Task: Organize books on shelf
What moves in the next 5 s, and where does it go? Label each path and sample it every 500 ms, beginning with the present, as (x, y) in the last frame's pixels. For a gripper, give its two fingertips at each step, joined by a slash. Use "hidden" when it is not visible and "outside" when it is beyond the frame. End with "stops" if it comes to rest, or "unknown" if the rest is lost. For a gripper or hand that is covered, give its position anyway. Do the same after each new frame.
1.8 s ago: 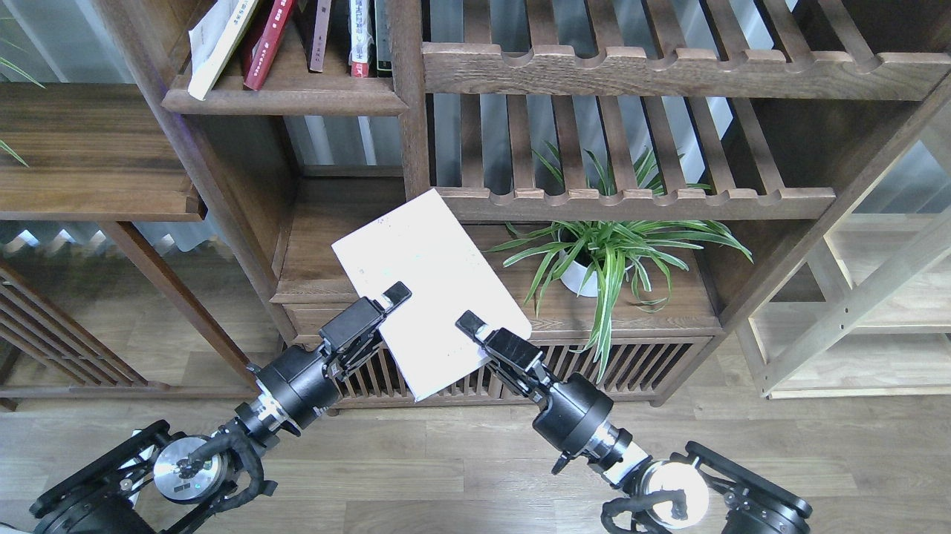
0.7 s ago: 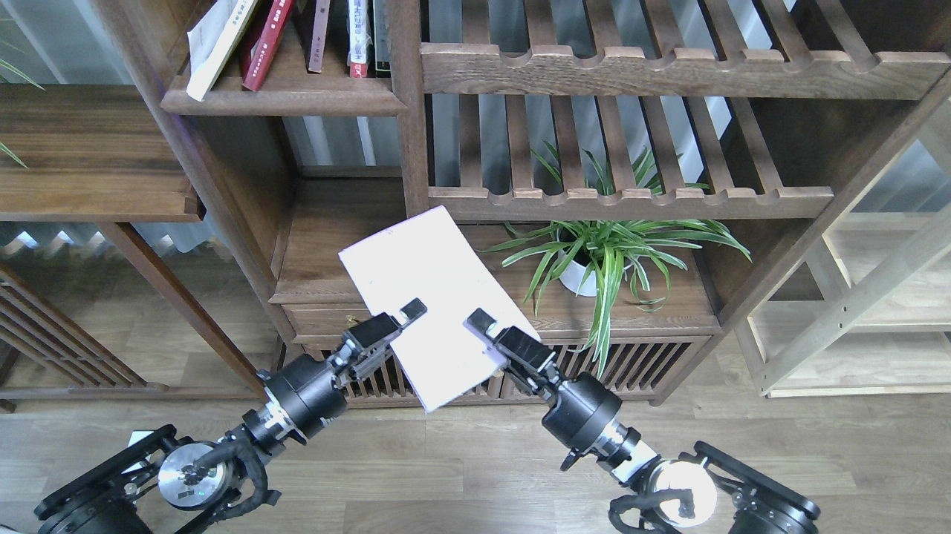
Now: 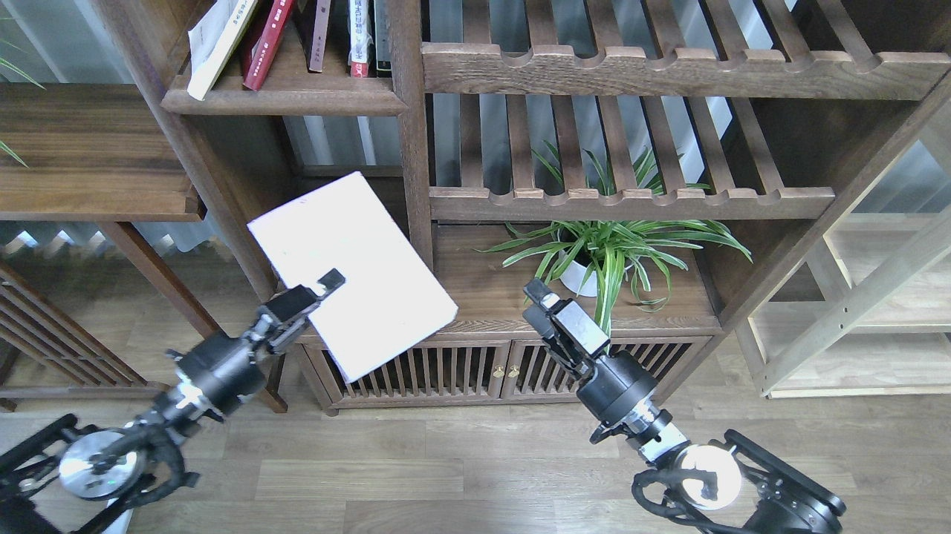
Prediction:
white and lavender book: (351, 271) (281, 248) (201, 194) (105, 140) (42, 110) (27, 78) (115, 42) (172, 17) (155, 12) (128, 12) (130, 19)
robot's left gripper: (354, 281)/(354, 281) (280, 254)/(280, 254) (214, 203)/(214, 203) (90, 138)/(90, 138) (30, 117)/(30, 117) (9, 71)/(9, 71) (89, 19)/(89, 19) outside outside outside outside
robot's right gripper: (552, 274)/(500, 317) (560, 277)/(509, 318) (560, 281)/(509, 321) (549, 281)/(498, 321) (535, 283)/(484, 324) (517, 286)/(466, 329) (519, 284)/(468, 326) (518, 282)/(467, 324) (531, 276)/(479, 315) stops

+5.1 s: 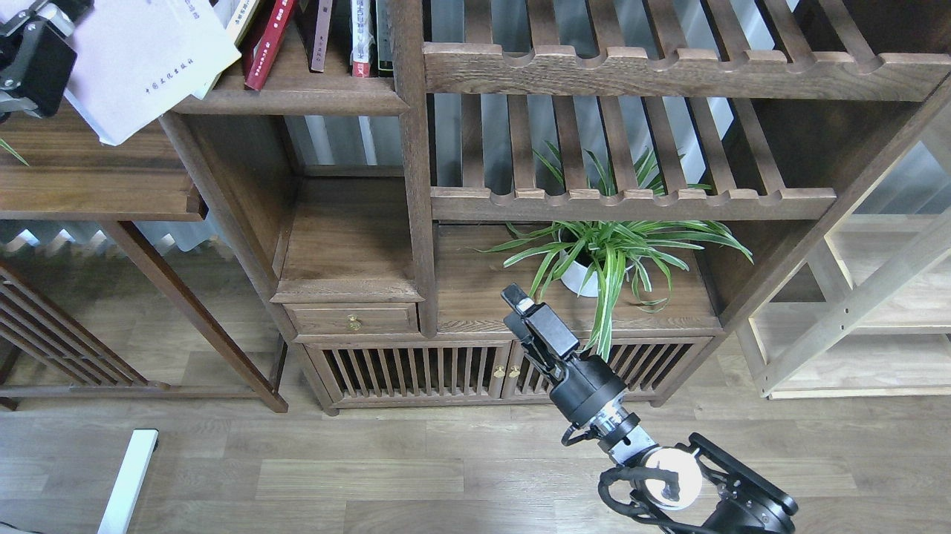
white and lavender book: (131, 21) (109, 12) (131, 2) (168, 0) (186, 0) (192, 0) (184, 0) (198, 0) (229, 0) (243, 0) (256, 0)
cream paperback with white pages: (221, 40) (221, 40) (222, 40) (223, 40) (229, 37) (235, 34) (239, 34) stops
robot's right gripper: (533, 283)/(481, 322) (530, 283)/(479, 323) (530, 282)/(478, 322) (531, 293)/(479, 332) (531, 297)/(479, 336) (545, 307)/(493, 345) (549, 306)/(497, 345) (546, 310)/(495, 349) (547, 312)/(495, 350) (561, 316)/(509, 353) (565, 318)/(513, 355)

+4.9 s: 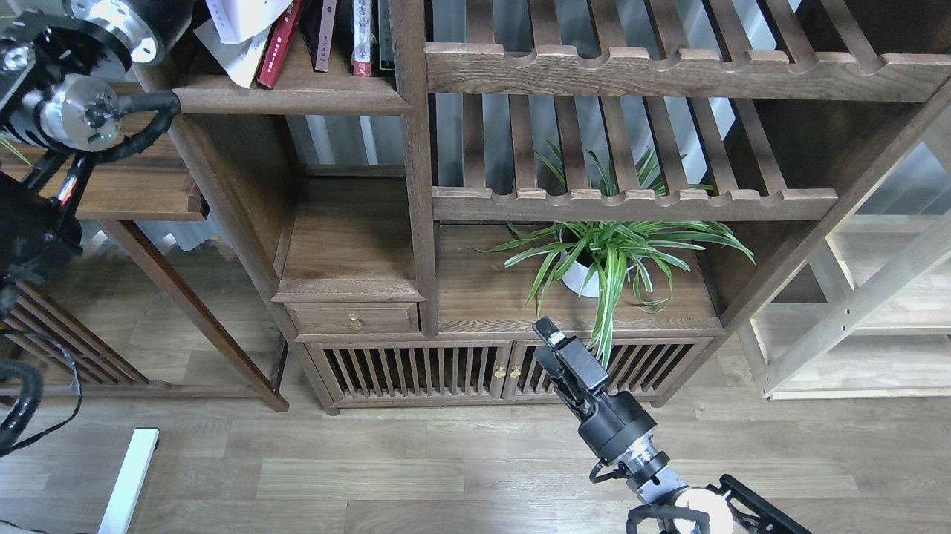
white and lavender book: (253, 0) (270, 0) hidden hidden hidden hidden (180, 0) (194, 0) (228, 1) (233, 9) (232, 14)
robot's right gripper: (565, 318)/(512, 354) (563, 319)/(511, 356) (563, 320)/(511, 357) (558, 323)/(506, 360) (560, 333)/(509, 370) (558, 332)/(506, 370) (562, 334)/(510, 371) (564, 342)/(511, 377) (575, 350)/(522, 384) stops

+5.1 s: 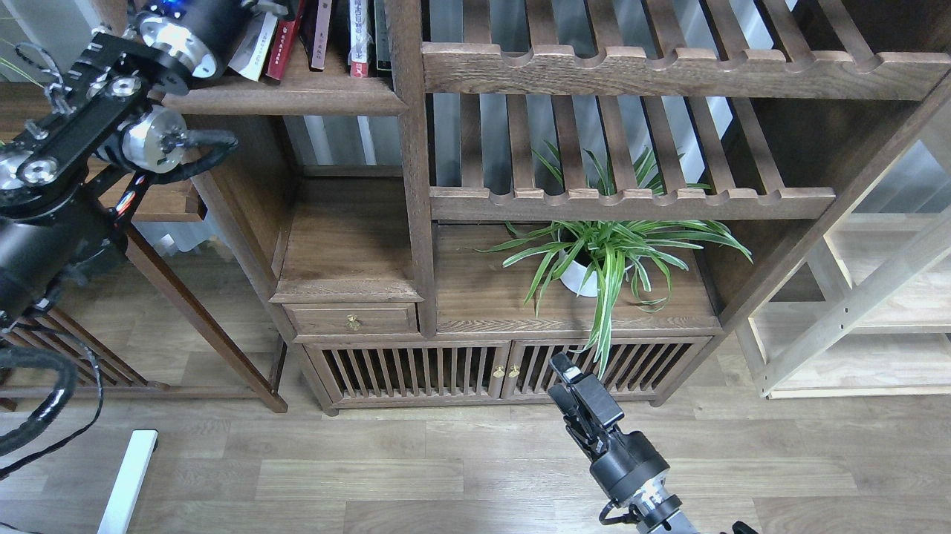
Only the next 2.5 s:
robot's left gripper: outside outside outside outside (269, 153)/(323, 218) (309, 195)/(369, 250)
robot's right gripper: (580, 357)/(527, 389) (581, 368)/(529, 401) (578, 357)/(526, 390) (574, 335)/(520, 369) (592, 294)/(535, 329) (580, 232)/(521, 270)

